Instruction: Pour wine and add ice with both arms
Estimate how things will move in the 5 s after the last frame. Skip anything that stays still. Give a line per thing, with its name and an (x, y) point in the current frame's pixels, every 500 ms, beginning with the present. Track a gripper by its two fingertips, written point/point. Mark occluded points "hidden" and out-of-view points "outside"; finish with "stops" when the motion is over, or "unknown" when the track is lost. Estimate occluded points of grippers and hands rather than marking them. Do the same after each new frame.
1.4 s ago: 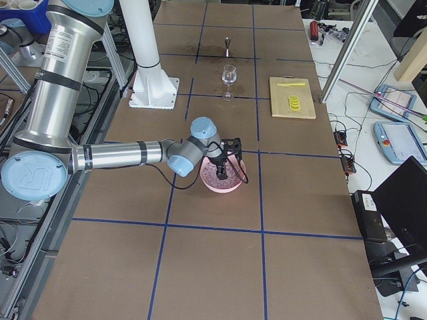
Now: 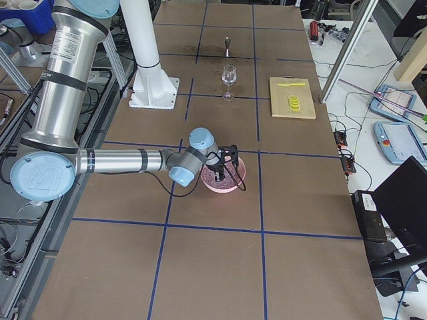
clear ice cube: (220, 181) (222, 166) (225, 137) (228, 107) (231, 80) (229, 72) (228, 66) (228, 68) (229, 69) (229, 72) (229, 78)
robot's right gripper: (222, 173)/(223, 177) (225, 160)/(226, 164) (232, 134)/(233, 138) (239, 102)/(240, 105) (231, 76)/(231, 79) (226, 67)/(226, 69) (228, 64)/(228, 66) (227, 65)/(227, 69) (226, 59)/(226, 69) (234, 65)/(236, 76) (250, 86)/(256, 98)

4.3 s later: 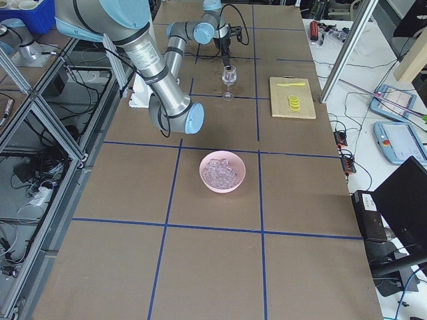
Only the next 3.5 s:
clear ice cube: (229, 70) (229, 75) (229, 80) stops
robot's right gripper: (229, 60)/(230, 71) (242, 75)/(246, 86) (257, 108)/(265, 121) (246, 157)/(256, 175) (219, 198)/(222, 220) (212, 218)/(213, 242) (219, 216)/(220, 240) (222, 209)/(223, 233)

